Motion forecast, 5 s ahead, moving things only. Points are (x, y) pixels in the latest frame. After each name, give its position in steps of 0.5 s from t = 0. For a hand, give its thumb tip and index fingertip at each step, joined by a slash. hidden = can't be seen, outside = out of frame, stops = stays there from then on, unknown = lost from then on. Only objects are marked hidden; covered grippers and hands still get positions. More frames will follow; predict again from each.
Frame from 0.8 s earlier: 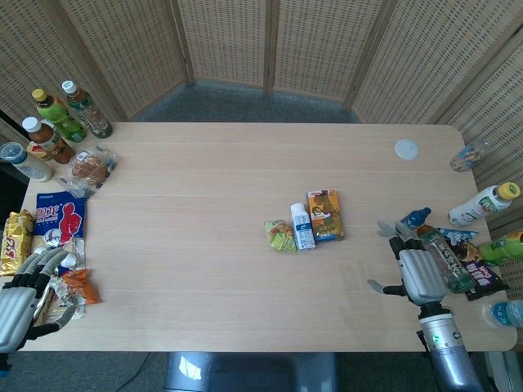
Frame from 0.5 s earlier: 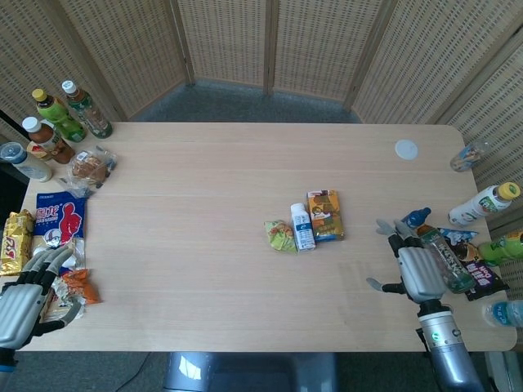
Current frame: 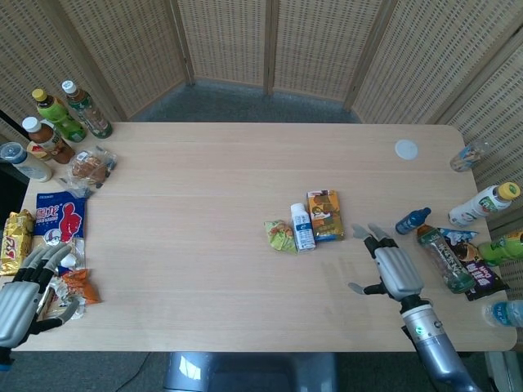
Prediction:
small white bottle with blue label: (302, 228) (302, 228) (302, 228) (302, 228) (301, 227) (296, 227) (298, 229) (309, 233) (311, 235) (308, 239) (303, 245)
left robot hand: (76, 300)/(70, 247) (74, 300)/(68, 249) (73, 301)/(67, 249) (72, 303)/(66, 249) (72, 303)/(67, 249) (71, 302)/(66, 249) (69, 302)/(63, 249) (69, 301)/(62, 248) (67, 302)/(61, 249) stops
right robot hand: (350, 284)/(353, 225) (314, 281)/(312, 225) (297, 270)/(295, 215) (298, 257)/(296, 204) (294, 254)/(291, 202) (287, 253)/(283, 203) (290, 251)/(284, 203) (299, 252)/(292, 202) (302, 253)/(298, 203) (297, 260)/(295, 211) (292, 268)/(288, 219)

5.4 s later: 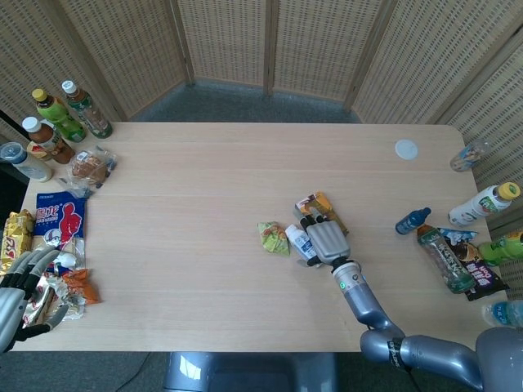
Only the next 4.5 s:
small white bottle with blue label: (303, 246) (302, 247) (301, 249) (304, 245) (308, 240) (308, 241) (307, 243) (306, 246) (304, 258) (304, 261)
orange carton: (322, 218) (321, 222) (320, 227) (327, 225) (334, 222) stops
right robot hand: (297, 261)/(294, 211) (297, 268)/(294, 219) (300, 270)/(293, 222) (305, 259)/(301, 210) (306, 252)/(307, 203) (298, 261)/(300, 212) (295, 270)/(297, 222) (296, 277)/(297, 229) (300, 274)/(294, 226) (300, 270)/(298, 237)

